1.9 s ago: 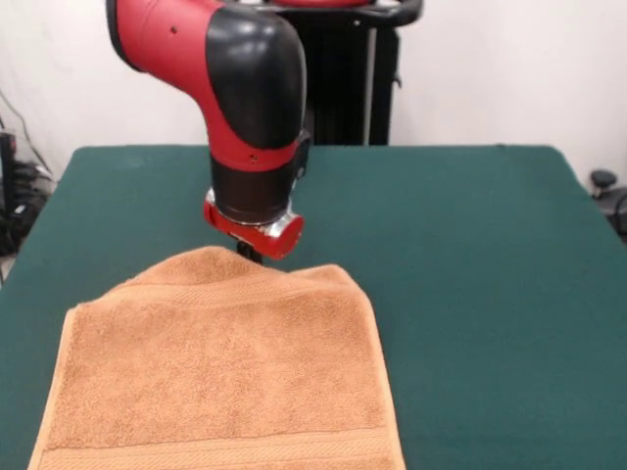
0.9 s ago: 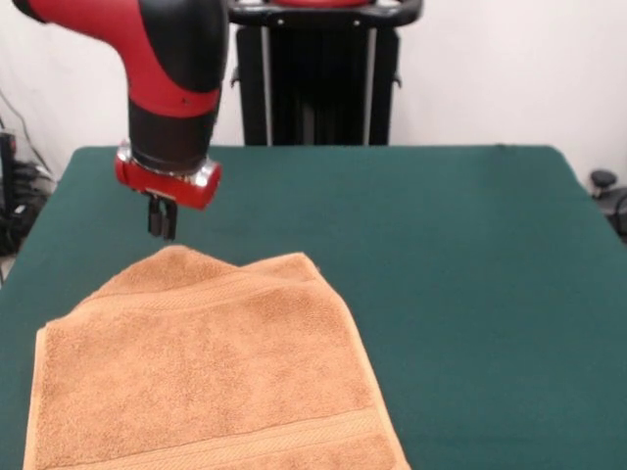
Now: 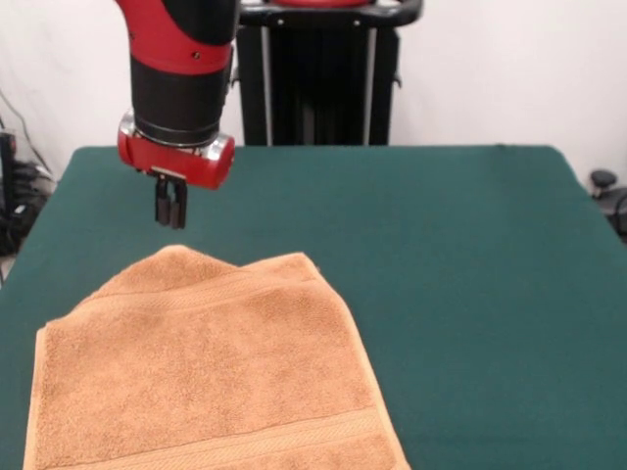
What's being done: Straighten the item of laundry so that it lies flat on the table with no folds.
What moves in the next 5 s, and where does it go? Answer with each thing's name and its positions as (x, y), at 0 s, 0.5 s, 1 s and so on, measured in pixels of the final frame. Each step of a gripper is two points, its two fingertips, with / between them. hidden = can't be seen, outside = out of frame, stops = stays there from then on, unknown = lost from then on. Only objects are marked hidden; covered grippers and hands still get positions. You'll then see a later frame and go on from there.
orange towel: (201, 369) (201, 369) (201, 369) (198, 371) (196, 373) (196, 374) (191, 377) (187, 379) (187, 379) (188, 379) (206, 373)
gripper: (170, 227)/(170, 227) (185, 234)/(185, 234) (216, 277)/(216, 277) (212, 366)/(212, 366) (208, 369)/(208, 369) (208, 369)/(208, 369) (197, 379)/(197, 379) (194, 383)/(194, 383) (194, 383)/(194, 383) (196, 382)/(196, 382) (215, 373)/(215, 373)

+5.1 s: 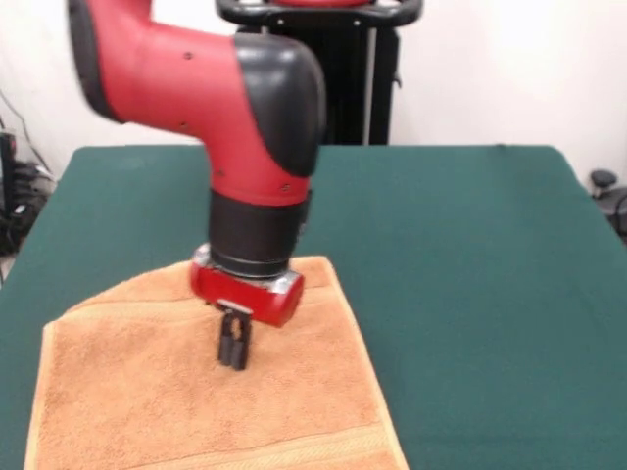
orange towel: (211, 372) (254, 367) (258, 366) (277, 359) (277, 359) (277, 359) (268, 360) stops
gripper: (229, 369)/(229, 369) (276, 365)/(276, 365) (280, 363)/(280, 363) (307, 348)/(307, 348) (326, 282)/(326, 282) (316, 238)/(316, 238) (253, 276)/(253, 276) (250, 279)/(250, 279) (251, 280)/(251, 280) (255, 278)/(255, 278) (255, 276)/(255, 276)

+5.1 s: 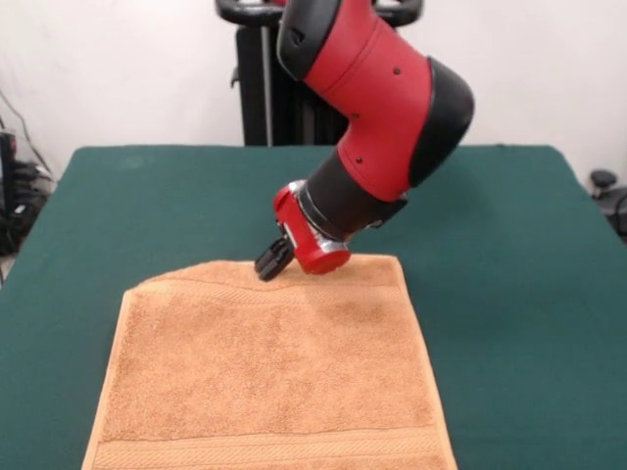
orange towel: (268, 361) (268, 361) (277, 359) (291, 357) stops
gripper: (254, 276)/(254, 276) (255, 276)/(255, 276) (276, 270)/(276, 270) (345, 260)/(345, 260) (408, 233)/(408, 233) (362, 227)/(362, 227) (165, 239)/(165, 239) (52, 245)/(52, 245) (90, 271)/(90, 271) (159, 274)/(159, 274) (185, 283)/(185, 283)

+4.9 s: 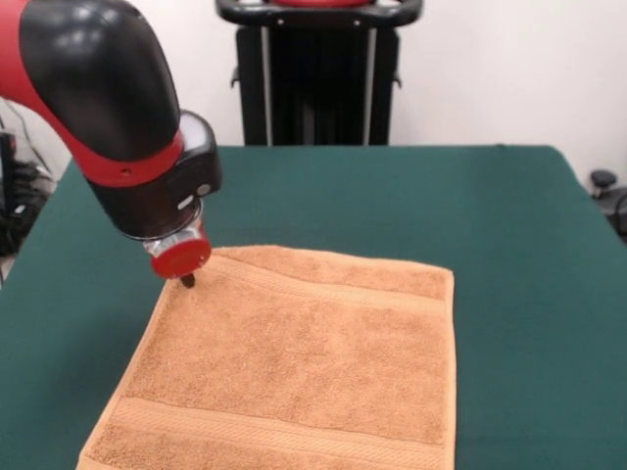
orange towel: (291, 357) (290, 358) (285, 362) (272, 372) (227, 401) (187, 434) (186, 435) (187, 434) (191, 426) (195, 416) (197, 409)
gripper: (182, 281)/(182, 281) (183, 337)/(183, 337) (175, 346)/(175, 346) (157, 364)/(157, 364) (78, 455)/(78, 455) outside outside outside outside outside outside

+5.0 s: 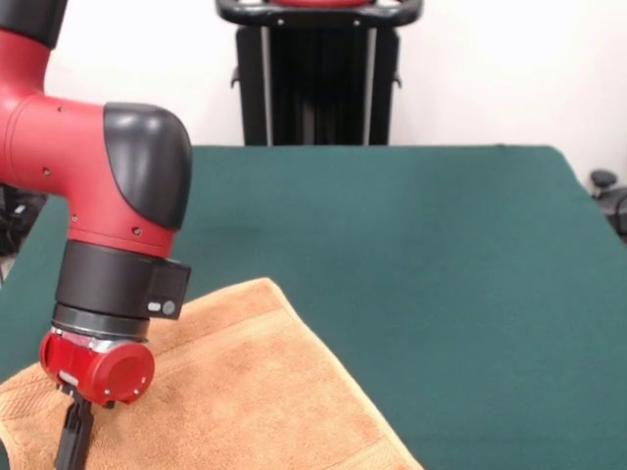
orange towel: (197, 409) (207, 393) (209, 384) (209, 384) (209, 384) (209, 384) (209, 384) (208, 385) (205, 388) (206, 386) (212, 373)
gripper: outside (80, 424)/(80, 424) (105, 323)/(105, 323) (81, 301)/(81, 301) (84, 296)/(84, 296) (127, 292)/(127, 292) (187, 306)/(187, 306) (219, 392)/(219, 392) (212, 399)/(212, 399) (215, 390)/(215, 390) (231, 360)/(231, 360)

